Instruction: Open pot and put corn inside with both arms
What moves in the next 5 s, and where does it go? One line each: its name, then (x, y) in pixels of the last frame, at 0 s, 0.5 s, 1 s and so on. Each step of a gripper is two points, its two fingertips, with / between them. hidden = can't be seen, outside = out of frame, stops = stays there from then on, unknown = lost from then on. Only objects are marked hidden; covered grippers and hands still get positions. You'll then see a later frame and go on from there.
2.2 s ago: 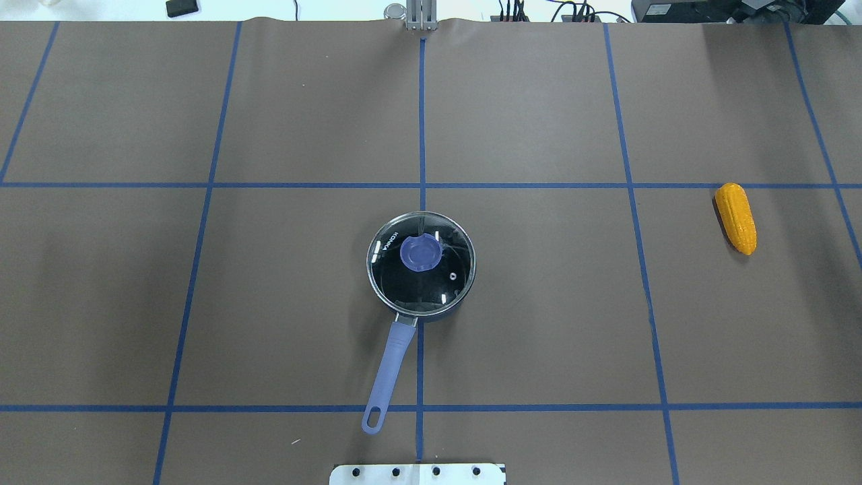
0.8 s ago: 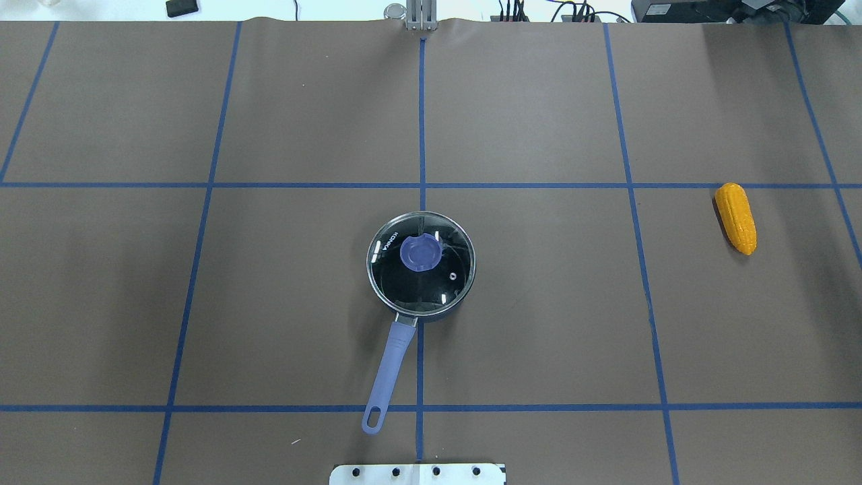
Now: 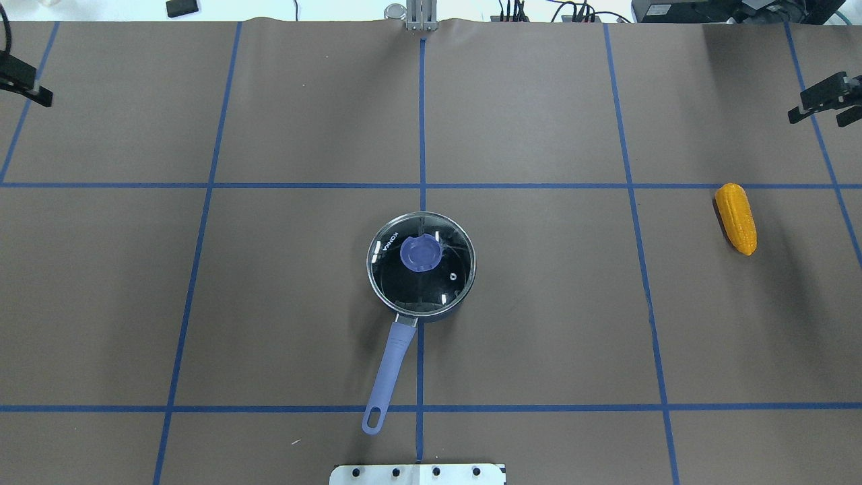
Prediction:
yellow corn cob: (735, 218) (735, 218) (735, 218) (735, 218) (735, 218) (735, 217) (734, 209) (732, 201) (732, 193) stops
robot's left gripper: outside/(47, 101) (125, 166)/(188, 155) (236, 229)/(302, 216) (316, 250)/(381, 235) (358, 257)/(420, 243) (382, 247)/(441, 233) (392, 237)/(449, 224) (389, 232)/(444, 220) (388, 238)/(443, 226) (394, 253)/(448, 242) (395, 258)/(443, 249)
robot's right gripper: (791, 119)/(836, 122) (742, 142)/(788, 141) (721, 172)/(765, 170) (716, 204)/(760, 199) (711, 216)/(755, 209) (710, 219)/(750, 212) (717, 219)/(737, 216) (710, 210)/(731, 207) (719, 192)/(739, 190) stops

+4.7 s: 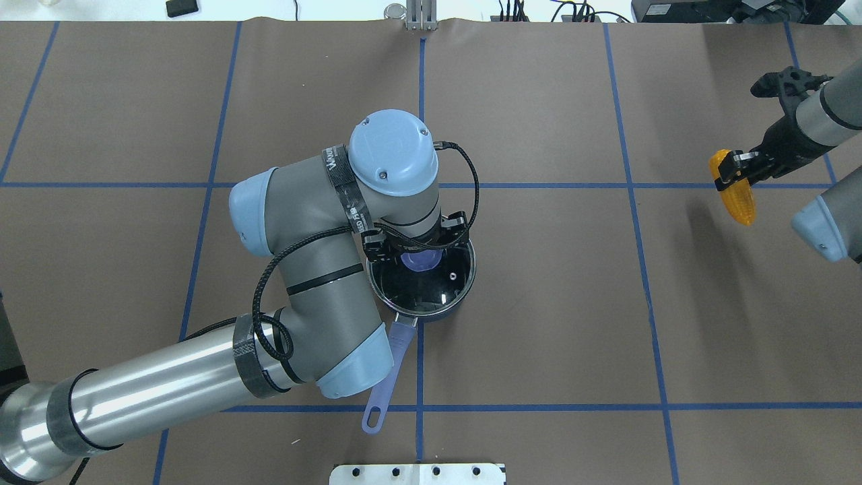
glass lid with blue knob: (422, 263) (419, 263) (396, 253) (323, 230) (225, 204) (153, 196) (101, 211) (60, 244) (50, 252) stops
yellow corn cob: (733, 187) (731, 186) (720, 173) (679, 167) (610, 179) (539, 210) (485, 250) (452, 279) (439, 284) (432, 279) (429, 274)
robot's left gripper: (394, 257)/(446, 247) (400, 259)/(440, 251) (395, 252)/(436, 245) (294, 216)/(337, 215) (195, 191)/(236, 196) (129, 179)/(164, 186) (74, 200)/(105, 208) (33, 233)/(64, 242) (22, 242)/(53, 251) stops
robot's right gripper: (718, 187)/(738, 186) (717, 186)/(737, 184) (709, 178)/(730, 177) (667, 161)/(689, 163) (593, 169)/(617, 174) (517, 196)/(542, 203) (469, 237)/(495, 243) (438, 262)/(466, 268) (429, 270)/(455, 274) (419, 265)/(444, 270) (410, 257)/(437, 262)

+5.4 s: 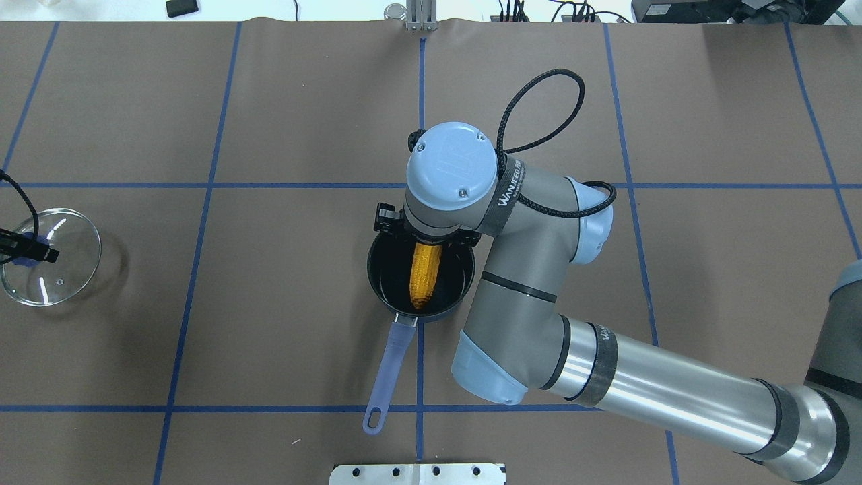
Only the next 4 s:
robot's left gripper: (22, 247)/(53, 256) (26, 246)/(57, 255) (33, 244)/(63, 253) (31, 244)/(65, 254) (30, 236)/(71, 248) outside/(17, 206) outside outside outside
robot's right gripper: (399, 235)/(447, 243) (401, 218)/(456, 226) (403, 213)/(458, 221) (404, 211)/(459, 219) (433, 184)/(488, 193) (568, 112)/(623, 115) (728, 90)/(779, 83) (834, 87)/outside (855, 89)/outside

